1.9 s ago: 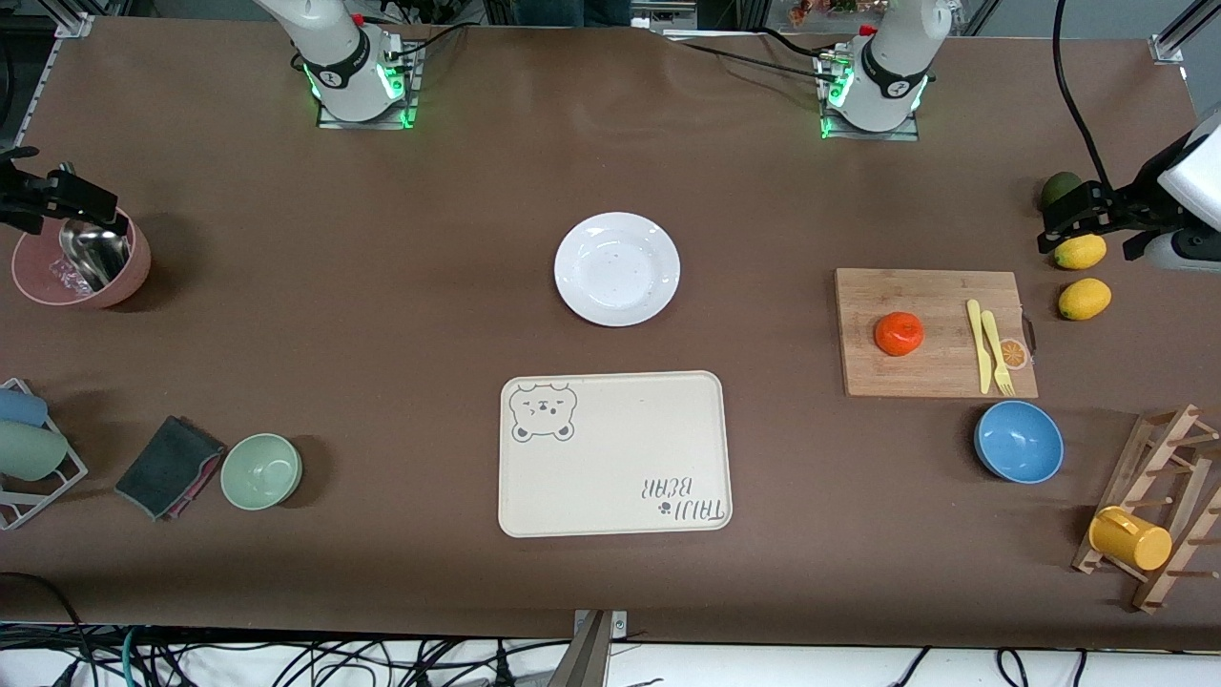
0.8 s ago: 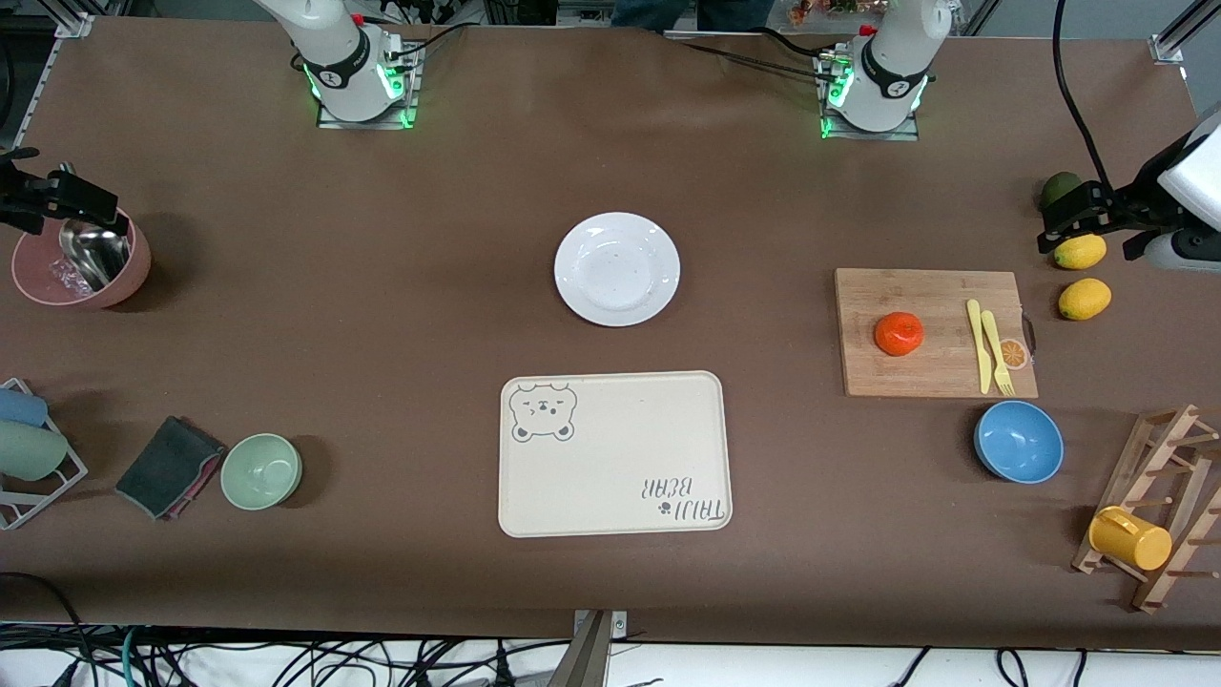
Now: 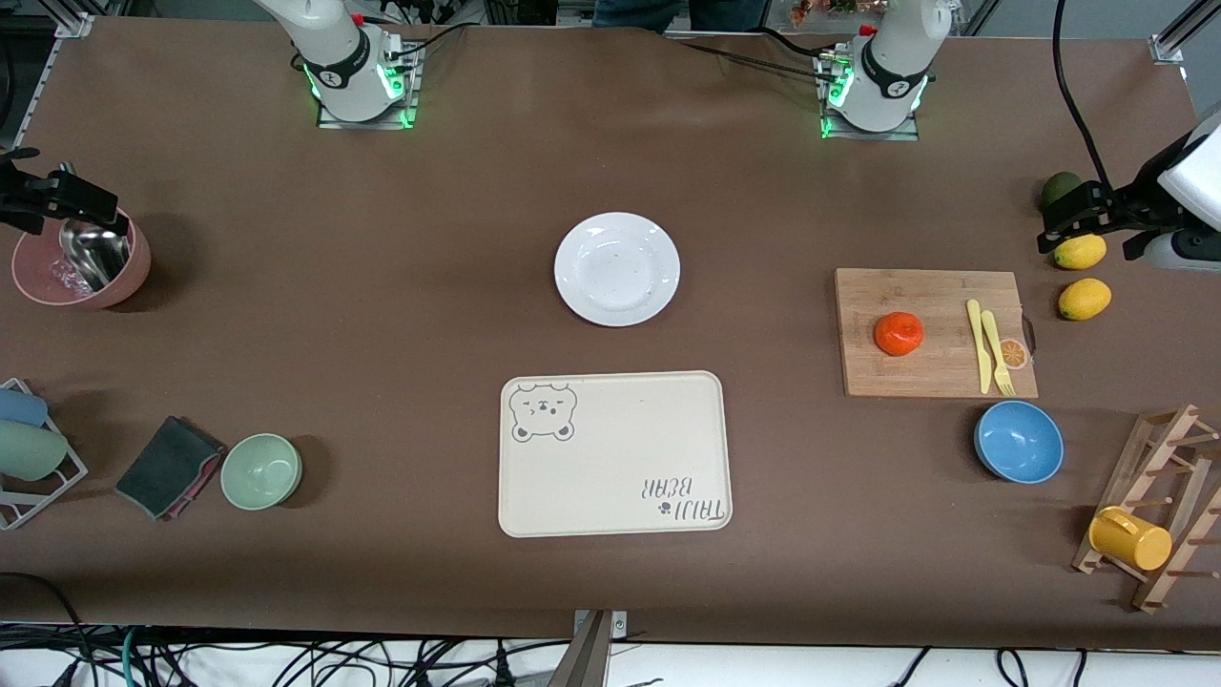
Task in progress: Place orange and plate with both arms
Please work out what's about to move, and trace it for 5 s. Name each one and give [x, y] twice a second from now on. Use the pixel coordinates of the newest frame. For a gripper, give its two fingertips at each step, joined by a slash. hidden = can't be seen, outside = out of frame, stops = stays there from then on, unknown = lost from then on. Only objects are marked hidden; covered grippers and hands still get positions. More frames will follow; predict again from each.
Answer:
robot's left gripper: [1043, 245]/[1121, 251] [1043, 245]/[1121, 251] [1041, 244]/[1119, 251] [987, 270]/[1060, 281] [938, 299]/[1004, 312] [919, 311]/[978, 323] [909, 312]/[962, 320] [897, 314]/[949, 315] [883, 323]/[933, 323] [876, 330]/[924, 329] [873, 331]/[916, 329]

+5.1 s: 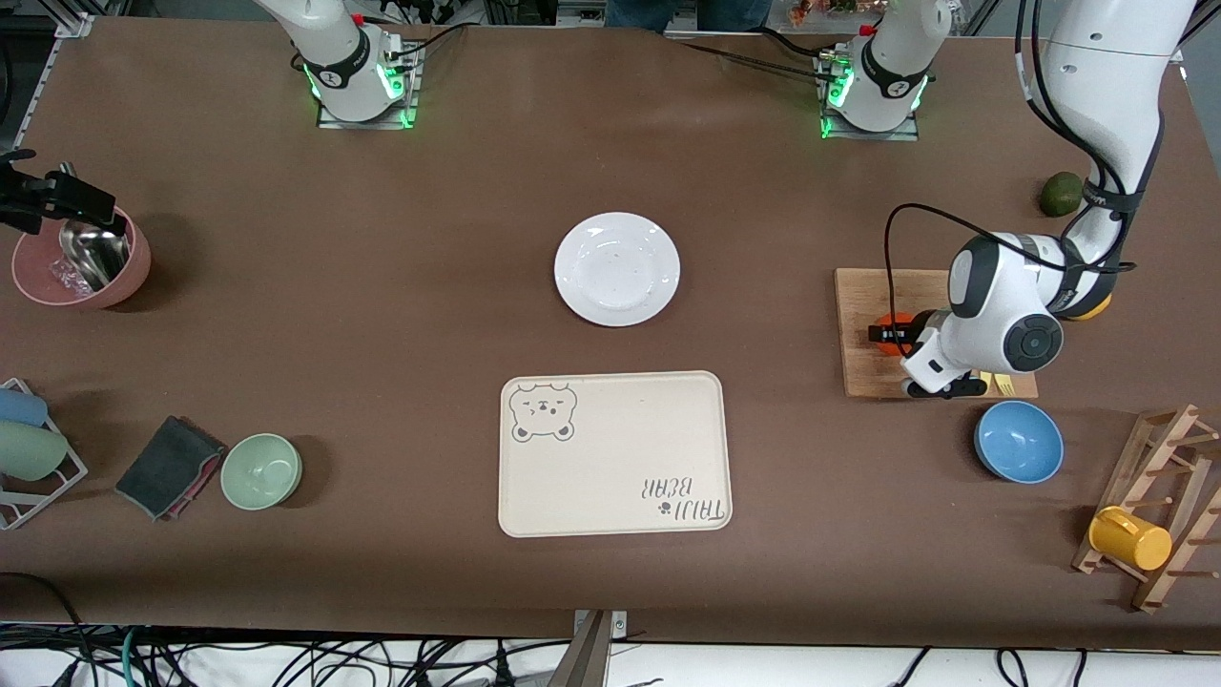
orange: [899, 334] [877, 336] [780, 320] [709, 300] [638, 281] [603, 271] stops
robot's left gripper: [875, 331]/[914, 330] [859, 336]/[897, 334] [756, 317]/[794, 313] [630, 264]/[667, 253] [585, 263]/[617, 248] [583, 278]/[626, 260] [637, 297]/[686, 282] [766, 330]/[820, 317] [885, 364]/[941, 353] [957, 358]/[1020, 346] [996, 329]/[1062, 314]
robot's right gripper: [42, 227]/[120, 228] [42, 227]/[120, 228] [42, 227]/[120, 228] [42, 227]/[119, 228] [42, 227]/[119, 228] [42, 227]/[119, 228] [42, 227]/[119, 228] [43, 227]/[120, 228] [102, 241]/[174, 237] [256, 268]/[303, 260] [374, 272]/[397, 263]

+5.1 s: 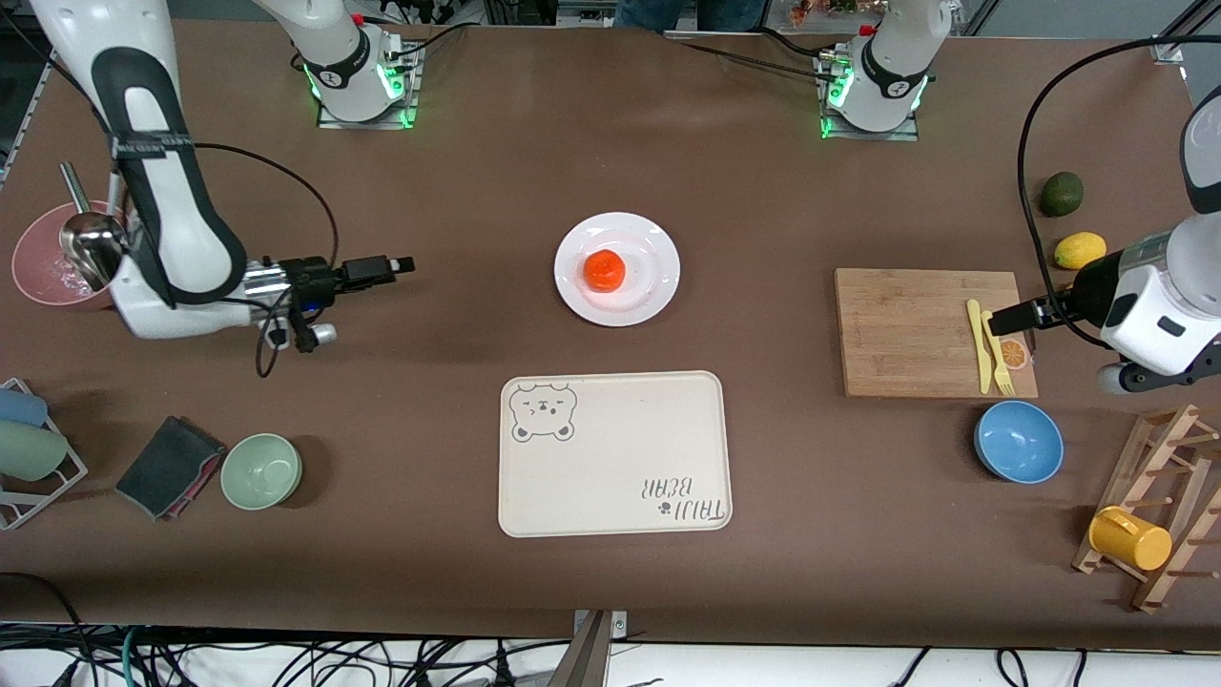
orange: [603, 271] [603, 271] [603, 271] [603, 271] [603, 271] [606, 271] [614, 285] [618, 329] [613, 410] [617, 429] [622, 441]
white plate: [616, 269] [616, 269] [616, 269] [616, 269] [616, 269] [620, 270] [627, 285] [631, 331] [624, 413] [630, 430] [635, 439]
robot's left gripper: [994, 325]/[1059, 310] [988, 283]/[1057, 270] [1025, 257]/[1100, 252] [1038, 247]/[1120, 249] [1056, 248]/[1140, 250] [1061, 247]/[1146, 250] [1065, 246]/[1150, 248] [1063, 248]/[1148, 250] [1060, 256]/[1143, 259] stops
robot's right gripper: [391, 274]/[410, 264] [466, 286]/[489, 270] [519, 284]/[545, 268] [546, 285]/[567, 268] [556, 281]/[576, 266] [571, 276]/[577, 270] [577, 281]/[578, 280] [579, 327]/[580, 326] [571, 408]/[572, 408] [585, 429]/[587, 428] [543, 439]/[569, 425]

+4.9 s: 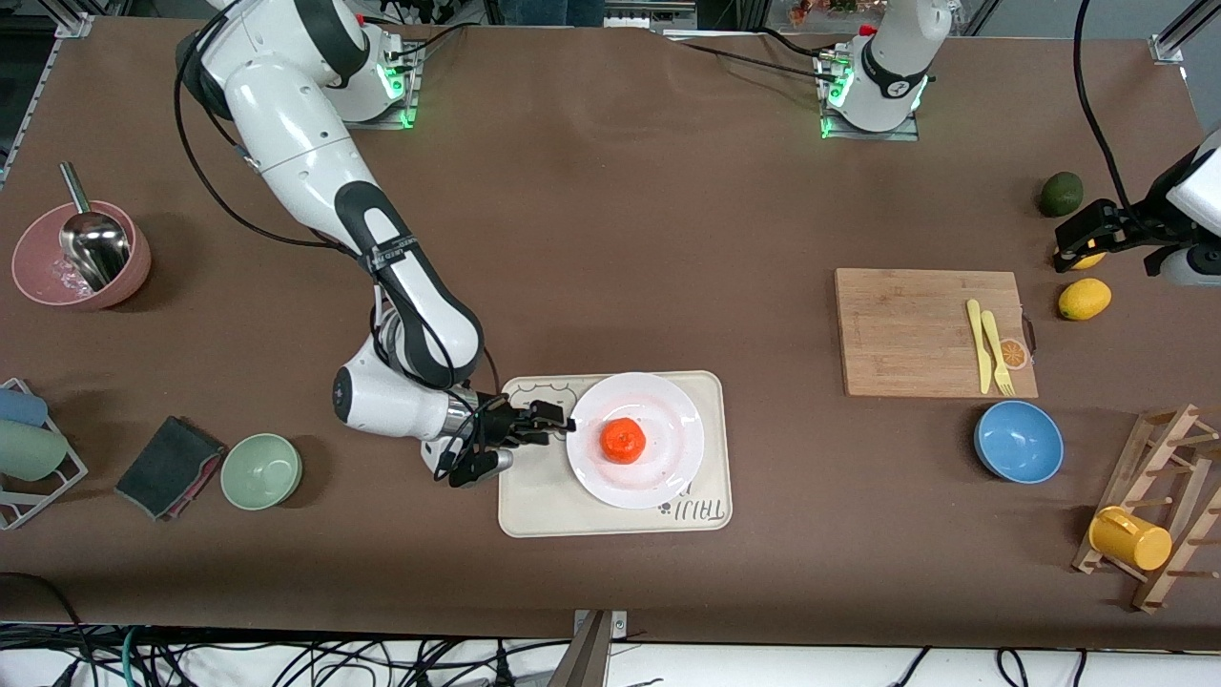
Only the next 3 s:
robot's right gripper: [551, 439]/[574, 427] [455, 420]/[496, 391] [293, 368]/[357, 342] [140, 269]/[220, 253] [115, 255]/[187, 248] [100, 252]/[174, 246] unknown

